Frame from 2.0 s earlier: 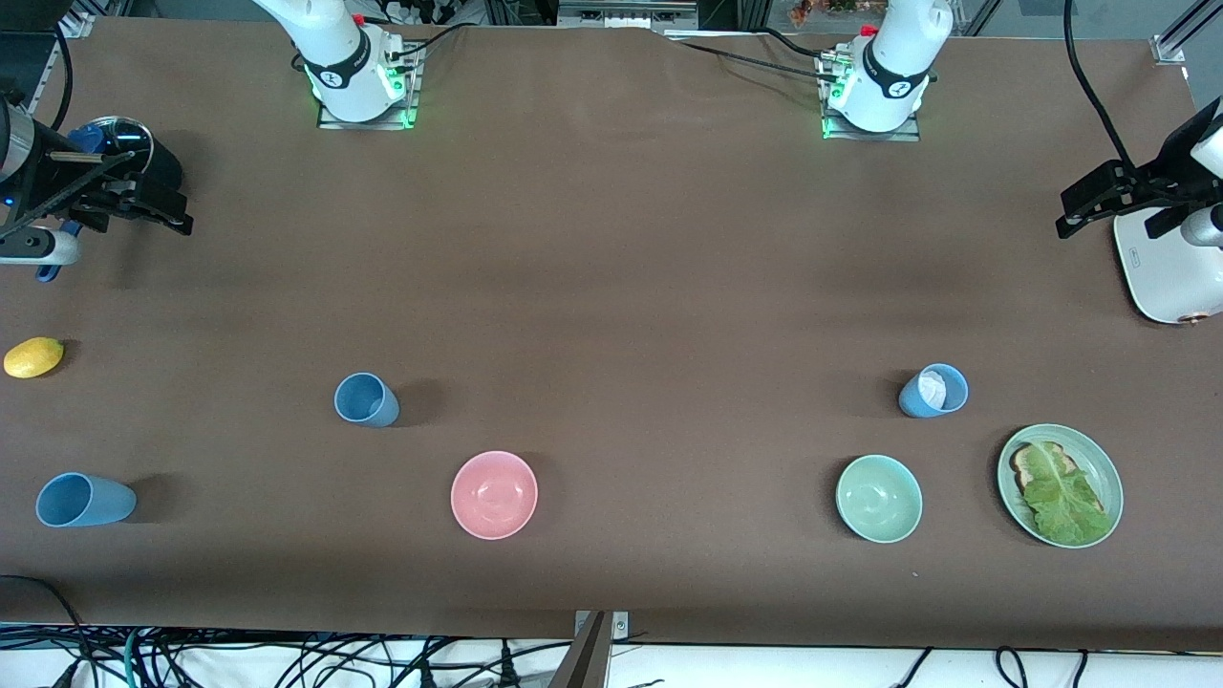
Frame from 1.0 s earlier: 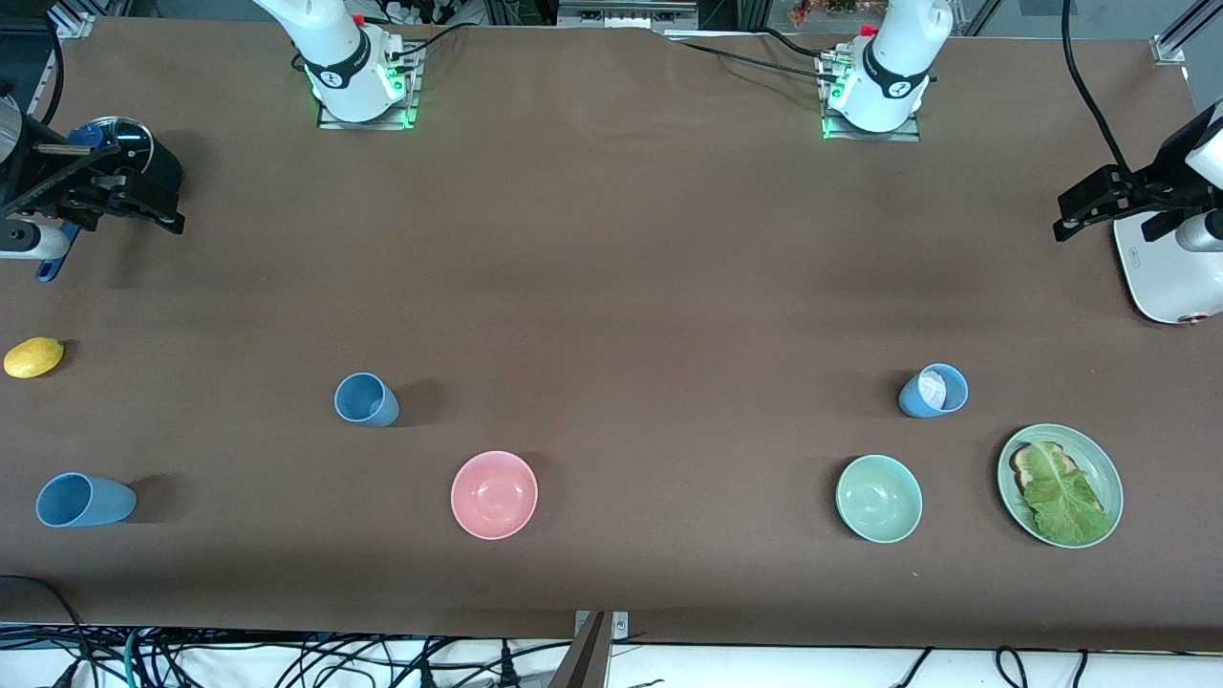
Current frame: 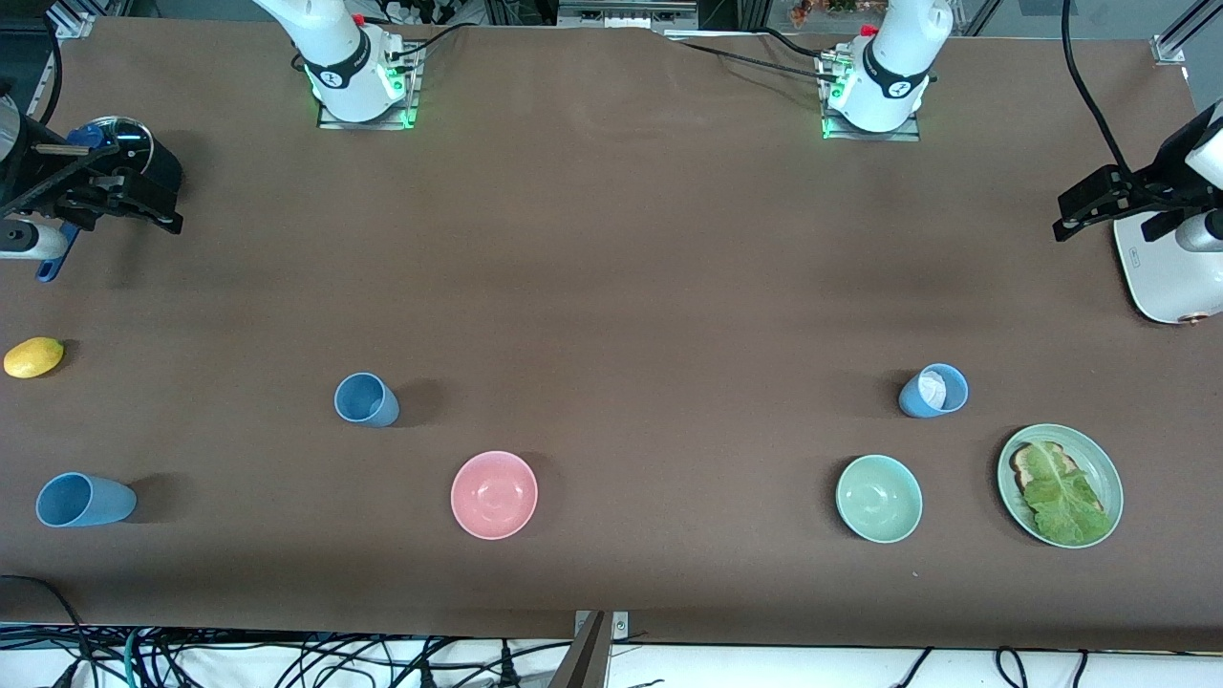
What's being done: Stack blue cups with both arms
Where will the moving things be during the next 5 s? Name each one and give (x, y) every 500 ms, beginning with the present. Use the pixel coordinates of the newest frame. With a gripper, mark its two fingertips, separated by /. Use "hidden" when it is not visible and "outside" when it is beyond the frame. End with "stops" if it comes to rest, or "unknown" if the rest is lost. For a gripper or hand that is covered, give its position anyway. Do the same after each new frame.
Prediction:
robot's left gripper: (1058, 233)/(1140, 233) (1058, 233)/(1140, 233) (1052, 238)/(1126, 239) (1020, 300)/(1089, 302) (997, 340)/(1066, 340) (987, 375)/(1049, 375) (968, 391)/(1027, 391) (954, 391)/(1010, 390) (942, 387)/(996, 387) (940, 385)/(994, 385) (932, 381)/(984, 381)
robot's right gripper: (97, 224)/(176, 227) (97, 224)/(176, 227) (96, 224)/(176, 227) (95, 224)/(175, 227) (95, 224)/(175, 227) (107, 228)/(186, 230) (141, 247)/(217, 246) (177, 278)/(248, 276) (211, 317)/(277, 315) (262, 361)/(316, 358) (299, 384)/(343, 380)

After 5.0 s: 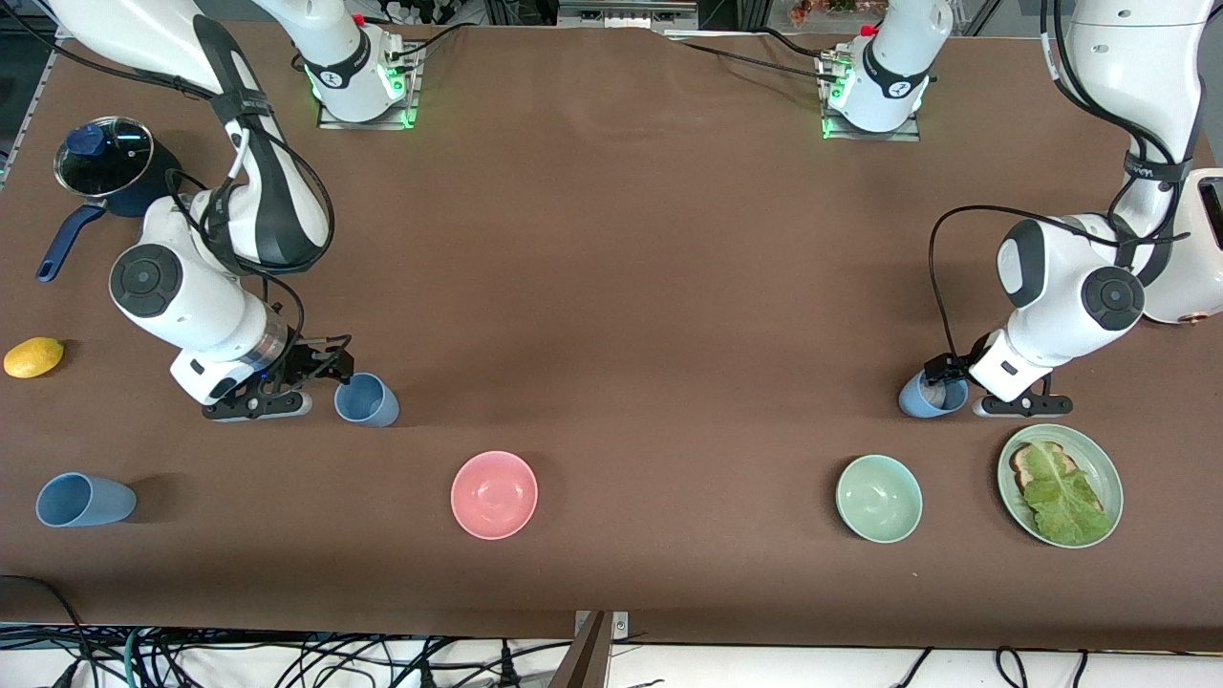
blue cup: (365, 399) (365, 399) (365, 399) (365, 399) (365, 399) (364, 399) (362, 402) (356, 402) (346, 389) (332, 366) (319, 337)
blue cup with white contents: (933, 390) (933, 390) (933, 385) (933, 383) (934, 390) (896, 389) (823, 378) (758, 357) (695, 336) (652, 333) (639, 337)
robot's left gripper: (932, 381)/(984, 381) (929, 383)/(977, 384) (943, 386)/(952, 386) (946, 387)/(949, 387) (951, 395)/(954, 395) (919, 395)/(922, 395) (832, 377)/(835, 376) (769, 356)/(772, 354) (709, 326)/(711, 324) (660, 321)/(663, 320) (653, 331)/(656, 330)
robot's right gripper: (299, 383)/(343, 380) (310, 392)/(347, 389) (315, 400)/(348, 397) (325, 401)/(345, 400) (330, 402)/(342, 401) (335, 402)/(338, 402) (333, 405)/(336, 405) (328, 408)/(331, 407) (316, 395)/(319, 395) (298, 371)/(301, 371) (286, 341)/(289, 341)

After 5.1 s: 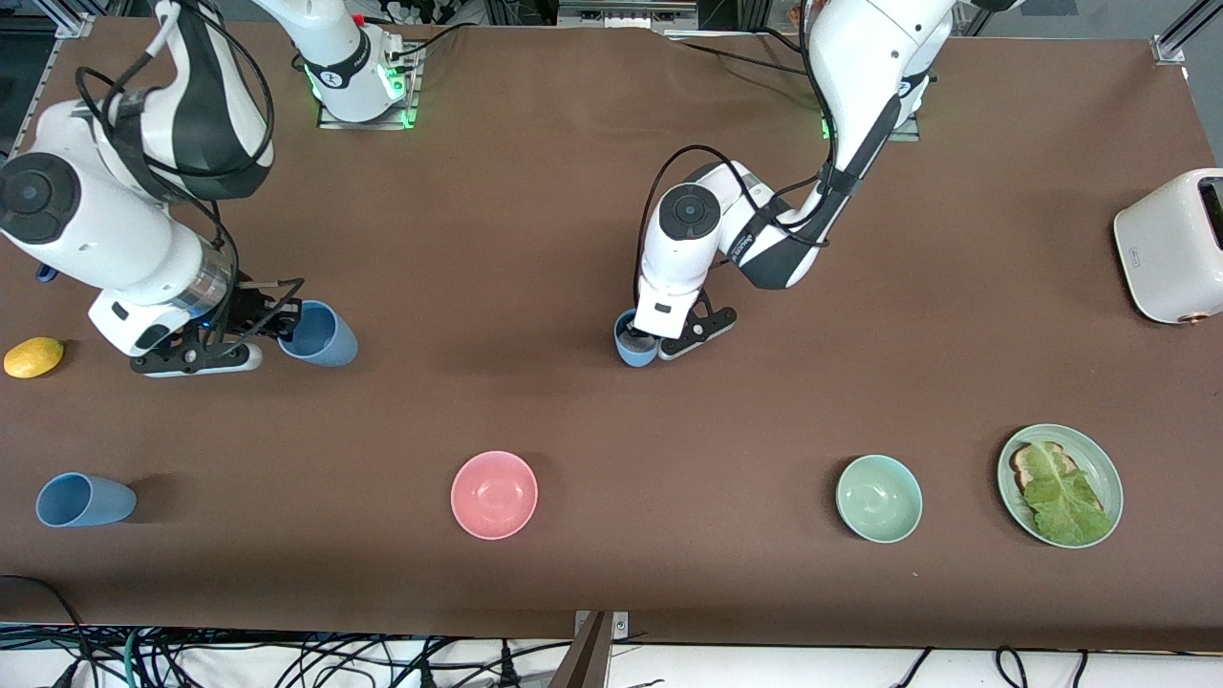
blue cup: (317, 333) (332, 314) (380, 309) (431, 304) (503, 292) (565, 290) (605, 300) (627, 305) (634, 314) (637, 324) (637, 328)
robot's left gripper: (653, 332)/(655, 330) (648, 336)/(651, 334) (632, 345)/(664, 329) (648, 348)/(683, 328) (685, 332)/(723, 309) (794, 352)/(840, 336) (918, 356)/(969, 349) (989, 341)/(1045, 342) (1019, 336)/(1075, 340) (1022, 334)/(1078, 339) (1024, 311)/(1081, 316)
robot's right gripper: (283, 337)/(286, 336) (293, 318)/(296, 318) (344, 307)/(347, 307) (397, 301)/(400, 301) (469, 289)/(472, 289) (542, 282)/(545, 282) (581, 304)/(584, 304) (602, 297)/(605, 297) (603, 310)/(606, 310) (609, 319)/(612, 320) (608, 322)/(611, 322)

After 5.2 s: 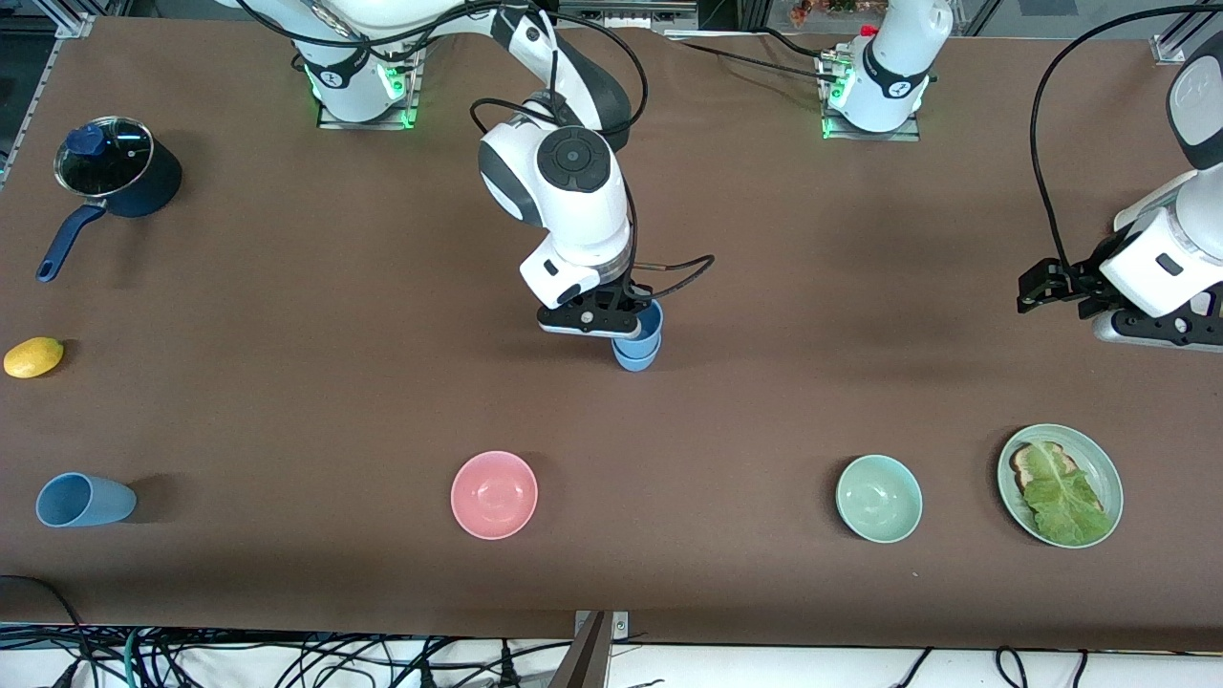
robot's left gripper: (1021, 305)/(1078, 311) (1014, 297)/(1073, 303) (1016, 295)/(1076, 300) (1019, 271)/(1091, 278) (1034, 258)/(1109, 265) (1060, 248)/(1141, 255) (1068, 247)/(1151, 253) (1077, 247)/(1162, 254) stops
robot's right gripper: (608, 322)/(611, 322) (589, 323)/(623, 327) (524, 328)/(587, 333) (374, 295)/(443, 296) (221, 219)/(297, 217) (155, 203)/(232, 203) (151, 204)/(227, 205) (132, 203)/(208, 207) stops

